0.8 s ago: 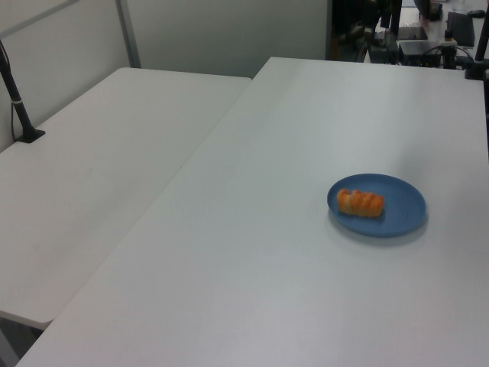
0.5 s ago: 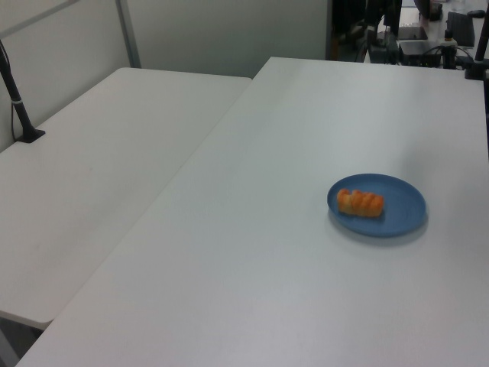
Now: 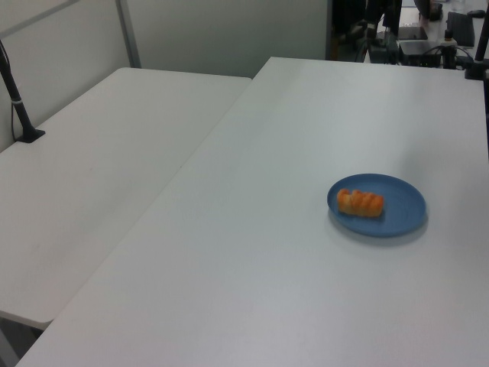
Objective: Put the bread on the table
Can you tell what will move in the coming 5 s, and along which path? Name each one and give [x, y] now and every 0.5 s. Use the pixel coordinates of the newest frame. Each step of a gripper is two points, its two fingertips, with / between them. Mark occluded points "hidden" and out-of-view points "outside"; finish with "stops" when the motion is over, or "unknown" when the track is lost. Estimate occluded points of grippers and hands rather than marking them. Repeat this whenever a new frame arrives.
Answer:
golden bread roll: [361, 203] [361, 203] [361, 203] [361, 203] [361, 203] [362, 201] [367, 184] [367, 185] [373, 234] [372, 289] [367, 299]
gripper: [386, 27]/[371, 38] [367, 49]/[358, 59] [357, 124]/[350, 139] [351, 179]/[344, 196] [355, 192]/[351, 207] [355, 198]/[354, 201] [363, 180]/[362, 182] [354, 173]/[353, 175] [369, 225]/[368, 228] [361, 281]/[360, 289] [360, 278]/[355, 302]

